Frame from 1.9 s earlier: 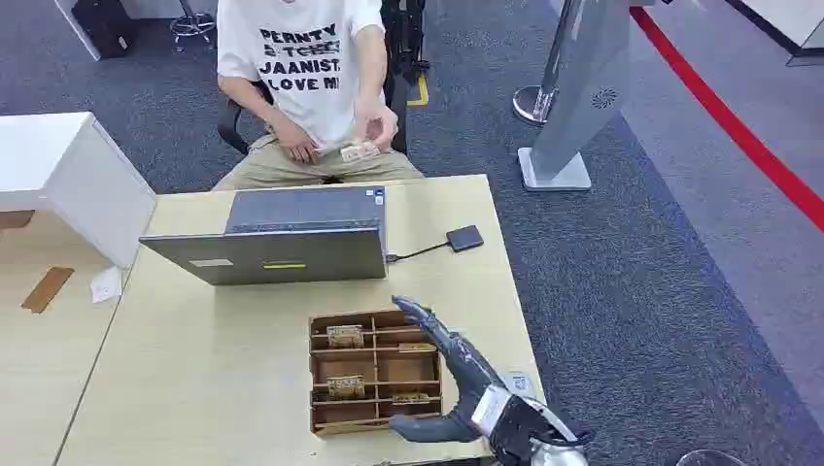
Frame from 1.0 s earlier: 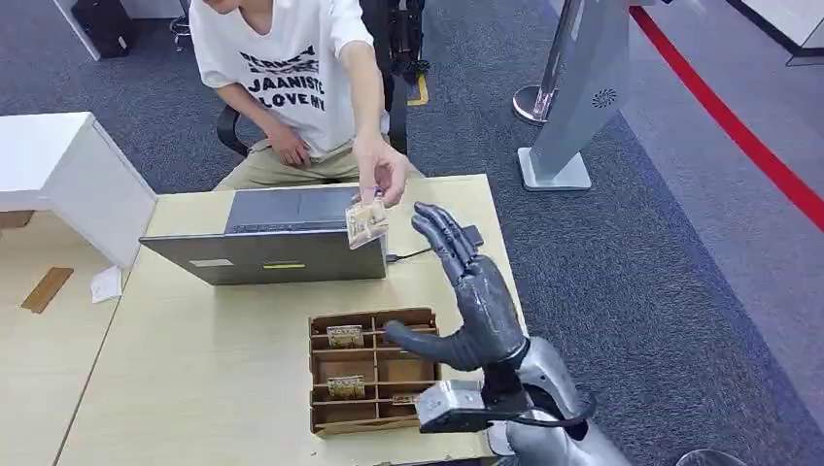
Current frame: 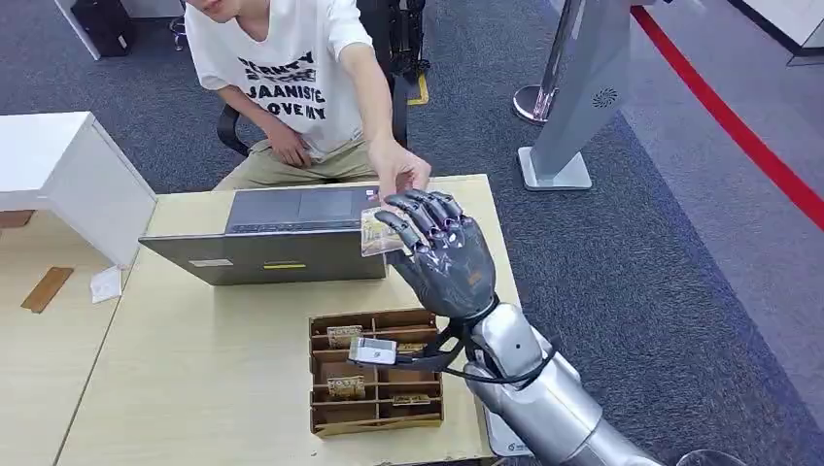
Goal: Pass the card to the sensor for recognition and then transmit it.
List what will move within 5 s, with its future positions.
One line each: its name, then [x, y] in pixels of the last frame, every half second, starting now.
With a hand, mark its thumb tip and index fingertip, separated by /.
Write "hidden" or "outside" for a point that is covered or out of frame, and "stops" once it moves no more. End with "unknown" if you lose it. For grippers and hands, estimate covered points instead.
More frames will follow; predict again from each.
gold hotel card: [382, 230] [404, 233] [425, 236] [447, 238] [475, 277] [500, 314] [515, 342] [518, 360] [504, 379] [499, 389] [503, 393]
robot hand: [389, 250]/[377, 215] [412, 246]/[405, 218] [436, 242]/[433, 221] [460, 238]/[461, 224] [490, 276]/[490, 262] [517, 312]/[516, 297] [527, 337]/[525, 322] [527, 354]/[524, 336] [512, 370]/[509, 353] [507, 379]/[503, 363] [513, 381]/[508, 365]
human hand on the right: [386, 202]/[403, 202] [368, 185]/[380, 188] [350, 169]/[357, 174] [332, 152]/[333, 160] [336, 152]/[336, 162] [338, 152]/[338, 165] [338, 152]/[338, 165] [313, 105]/[309, 117] [331, 33]/[330, 37] [347, 1]/[348, 2] [342, 0]/[338, 5]

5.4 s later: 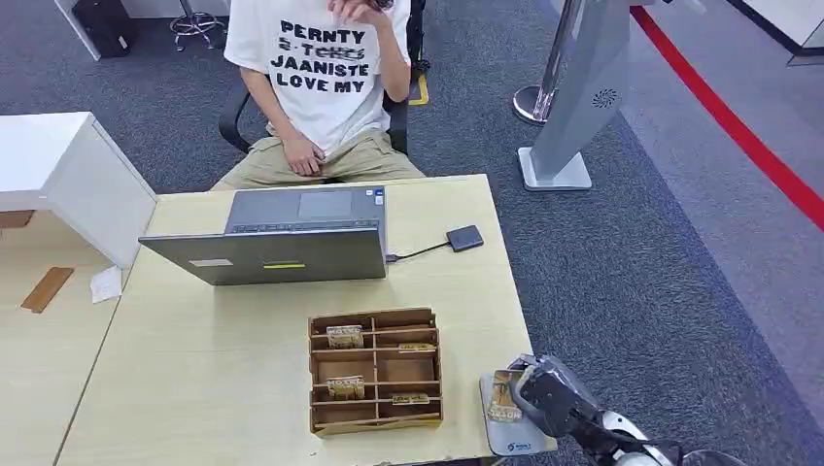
human hand on the right: [337, 0]/[330, 8] [344, 1]/[338, 3] [343, 2]/[342, 0] [330, 3]/[328, 0] [348, 2]/[346, 0] [339, 1]/[333, 7] [314, 104]/[316, 115] [310, 136]/[314, 149] [309, 143]/[314, 156] stops

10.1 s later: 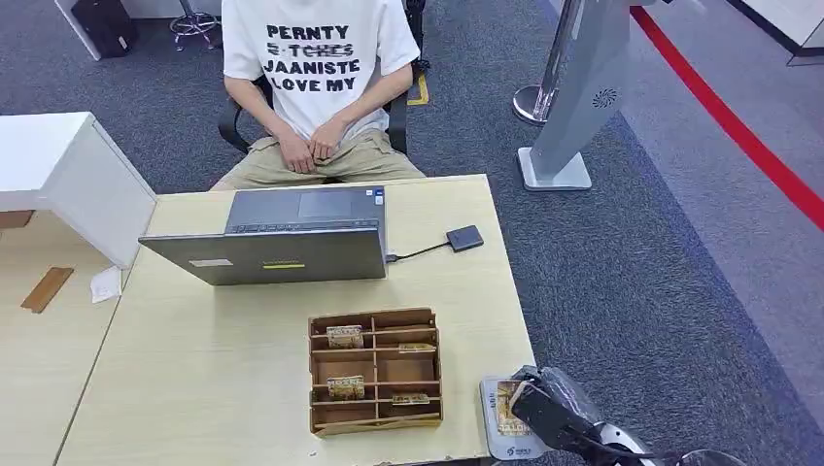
gold hotel card: [514, 408] [514, 408] [514, 408] [514, 405] [508, 370] [513, 341] [492, 296] [469, 240] [455, 174] [391, 150] [340, 141]
robot hand: [520, 393]/[514, 376] [520, 393]/[514, 376] [520, 394]/[514, 377] [521, 391]/[515, 374] [520, 362]/[517, 347] [530, 337]/[528, 322] [509, 292]/[506, 278] [482, 236]/[480, 220] [460, 168]/[461, 153] [426, 196]/[442, 138] [401, 247]/[433, 156]
human hand on the right: [310, 147]/[314, 158] [310, 147]/[314, 158] [310, 147]/[314, 158] [310, 147]/[314, 158] [310, 147]/[314, 158] [312, 145]/[316, 156] [333, 127]/[338, 141] [369, 130]/[377, 142] [419, 171]/[435, 171] [381, 152]/[392, 160] [341, 133]/[346, 148]

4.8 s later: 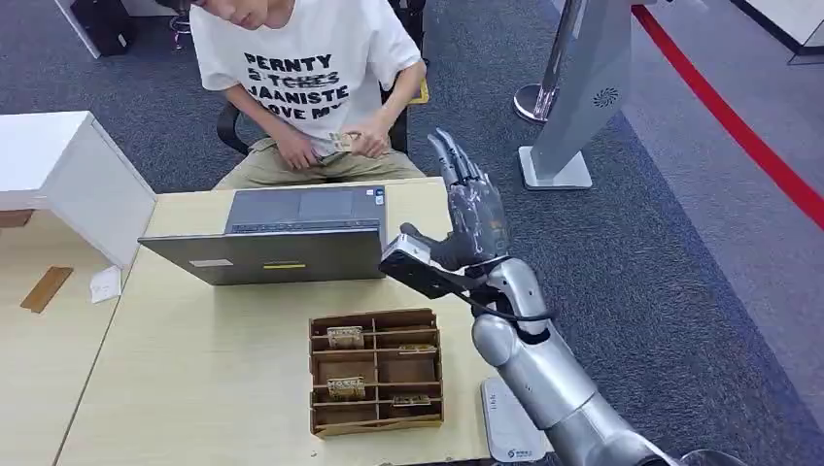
gold hotel card: [345, 142] [333, 141] [326, 144] [323, 148] [321, 153] [320, 156] [319, 155] [319, 154] [318, 151] stops
robot hand: [404, 228]/[430, 136] [396, 277]/[436, 184] [407, 299]/[426, 248] [417, 313]/[413, 295] [412, 332]/[415, 305] [414, 339]/[415, 317] [407, 347]/[407, 323] [402, 354]/[401, 331] [404, 358]/[402, 338] [411, 360]/[408, 345] [415, 360]/[413, 348]
human hand on the left: [318, 149]/[317, 162] [322, 138]/[320, 149] [323, 140]/[321, 151] [321, 145]/[321, 158] [318, 148]/[316, 159] [315, 151]/[309, 162] [314, 150]/[310, 162] [314, 149]/[311, 162] [314, 145]/[311, 156] [314, 136]/[310, 147] [317, 134]/[311, 146]
human hand on the right: [345, 133]/[352, 148] [335, 134]/[339, 147] [329, 140]/[332, 153] stops

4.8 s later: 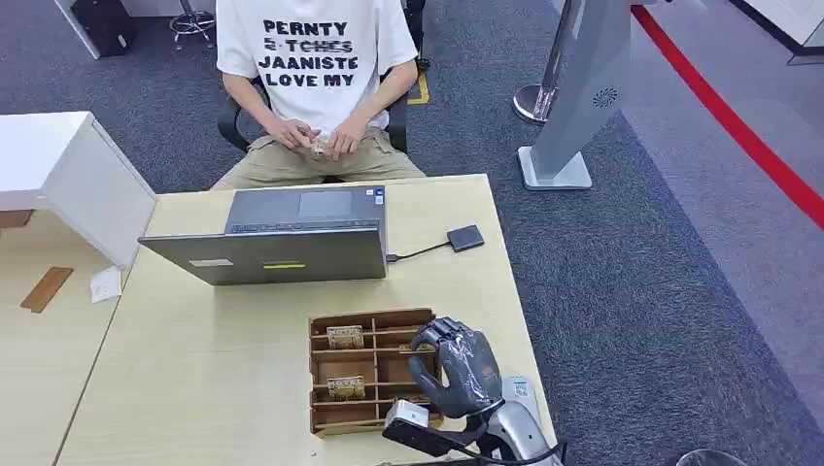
gold hotel card: [321, 145] [321, 147] [319, 148] [320, 151] [320, 151] [318, 151] [317, 150] [317, 150] [319, 150] [325, 148] [348, 138]
gold hotel card: [417, 350] [418, 350] [420, 353] [420, 352] [420, 351] [417, 345] [424, 325] [439, 299] [436, 276] [431, 245] [418, 185]
robot hand: [415, 360]/[413, 346] [415, 359]/[413, 350] [417, 357]/[417, 348] [419, 355]/[419, 346] [418, 355]/[418, 346] [421, 349]/[421, 339] [434, 331]/[434, 322] [451, 308]/[451, 299] [451, 286]/[451, 278] [446, 256]/[446, 248] [418, 191]/[418, 182]
human hand on the right: [328, 143]/[330, 156] [328, 144]/[330, 158] [326, 142]/[331, 154] [326, 143]/[331, 155] [325, 143]/[330, 155] [325, 143]/[329, 154] [325, 144]/[326, 153] [323, 143]/[322, 153] [324, 144]/[325, 154] [332, 141]/[333, 153] [360, 122]/[366, 139]

